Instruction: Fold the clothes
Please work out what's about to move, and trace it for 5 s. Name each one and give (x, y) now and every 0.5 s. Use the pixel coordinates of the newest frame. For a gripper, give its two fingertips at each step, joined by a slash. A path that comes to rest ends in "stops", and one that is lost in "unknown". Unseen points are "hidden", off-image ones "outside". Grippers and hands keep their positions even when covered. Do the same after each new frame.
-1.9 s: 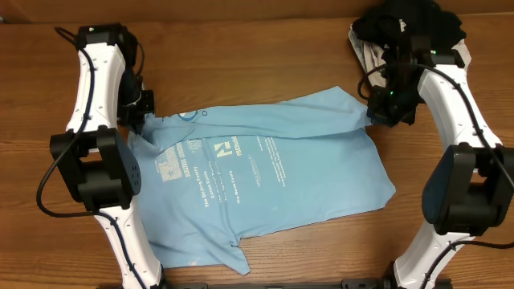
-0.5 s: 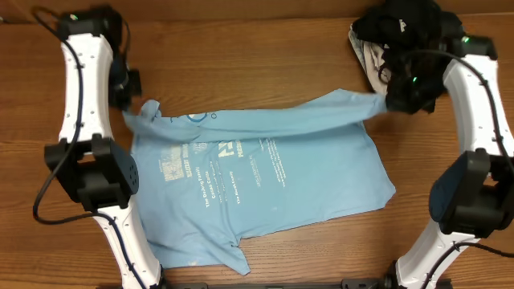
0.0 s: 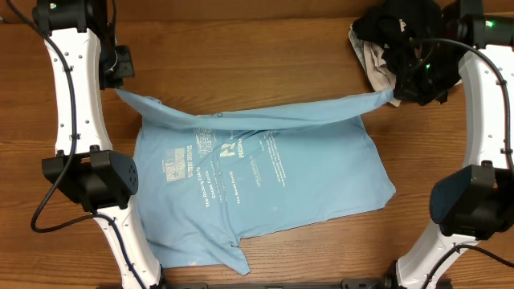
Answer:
light blue t-shirt: (250, 173) (251, 176) (251, 177) (251, 177) (251, 177) (251, 177) (249, 176) (244, 172) (240, 171) stops
robot's left gripper: (117, 87)/(117, 87) (129, 121)/(129, 121) (147, 154)/(147, 154) (132, 152)/(161, 148) (147, 101)/(176, 98) (162, 111)/(180, 110) (158, 110)/(158, 110) (127, 83)/(127, 83) (123, 82)/(123, 82) (118, 85)/(118, 85) (119, 87)/(119, 87)
robot's right gripper: (394, 98)/(394, 98) (403, 120)/(404, 120) (386, 160)/(387, 161) (379, 148)/(398, 156) (372, 117)/(394, 123) (370, 115)/(392, 121) (370, 112)/(390, 117) (343, 83)/(363, 84) (336, 89)/(355, 89) (346, 94)/(360, 95) (342, 95)/(351, 96)

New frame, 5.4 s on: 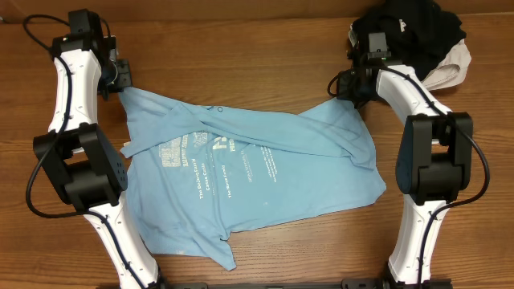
light blue t-shirt: (239, 170) (239, 157) (231, 134) (227, 124) stops
robot's left gripper: (119, 88)/(119, 88) (115, 83)/(115, 83) (95, 40)/(95, 40) (111, 59)/(147, 57) (141, 55)/(174, 56) (162, 59)/(189, 62) (168, 62)/(184, 63) (170, 60)/(181, 61) (173, 62)/(179, 62) (176, 63)/(176, 63) (172, 60)/(172, 60)
robot's right gripper: (345, 93)/(345, 93) (347, 58)/(347, 58) (356, 66)/(356, 66) (351, 66)/(361, 69) (343, 79)/(363, 84) stops

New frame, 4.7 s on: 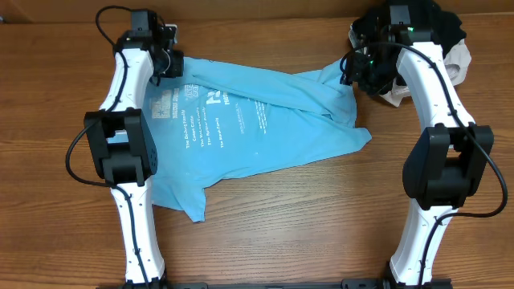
robot's left gripper: (176, 68)/(176, 68) (166, 59)/(174, 58) (163, 61)/(179, 60) (168, 65)/(177, 65) (172, 66)/(174, 66) (172, 70)/(173, 70) (172, 71)/(173, 71) (170, 65)/(170, 65) stops

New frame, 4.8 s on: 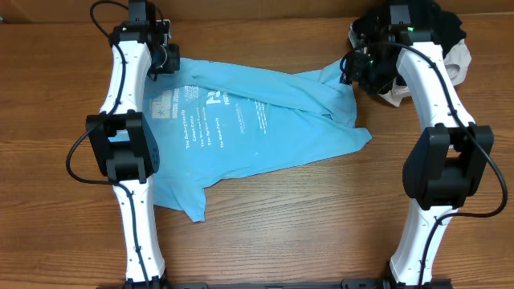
robot's left gripper: (168, 66)/(174, 66) (167, 65)/(175, 64) (167, 64)/(175, 63) (170, 72)/(176, 71) (173, 75)/(173, 75) (167, 85)/(168, 85) (136, 96)/(169, 94) (130, 92)/(166, 85) (130, 86)/(166, 80) (128, 67)/(164, 65) (145, 54)/(156, 54)
robot's right gripper: (341, 82)/(363, 87) (341, 82)/(363, 87) (341, 82)/(363, 87) (341, 82)/(363, 87) (341, 82)/(363, 87) (348, 84)/(369, 90) (350, 92)/(375, 98) (349, 92)/(376, 99) (348, 79)/(375, 86) (337, 61)/(365, 64) (317, 80)/(337, 80)

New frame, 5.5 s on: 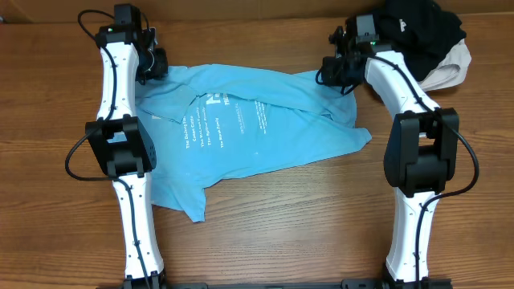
robot's left gripper: (161, 74)/(161, 74) (147, 66)/(147, 66) (129, 65)/(136, 63) (94, 45)/(133, 36) (80, 22)/(131, 11) (102, 106)/(154, 91) (147, 175)/(187, 156) (161, 216)/(194, 197) (164, 215)/(197, 198) (168, 210)/(177, 206) (172, 204)/(172, 204)
robot's right gripper: (324, 79)/(328, 79) (325, 85)/(329, 86) (335, 81)/(346, 85) (339, 25)/(375, 35) (380, 8)/(429, 15) (416, 82)/(470, 97) (381, 123)/(427, 141) (373, 125)/(417, 143) (361, 137)/(401, 154) (357, 127)/(396, 143) (357, 125)/(396, 141)

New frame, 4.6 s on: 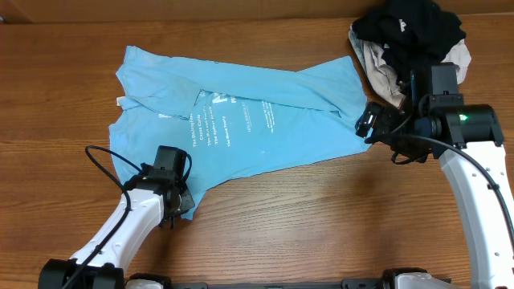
robot's left gripper: (168, 209)/(175, 206) (172, 204)/(172, 204) (173, 198)/(173, 198) (169, 221)/(169, 221) (165, 197)/(165, 197) (155, 211)/(175, 200) (146, 205)/(168, 191) (150, 190)/(161, 184) (156, 200)/(156, 200) (148, 177)/(148, 177) (147, 178)/(147, 178)
robot's right gripper: (357, 126)/(396, 142) (357, 124)/(396, 141) (356, 124)/(394, 141) (355, 131)/(394, 148) (350, 148)/(386, 164) (348, 150)/(384, 166) (348, 149)/(384, 166) (348, 150)/(384, 166) (350, 152)/(382, 167) (343, 155)/(370, 168) (358, 152)/(363, 154)

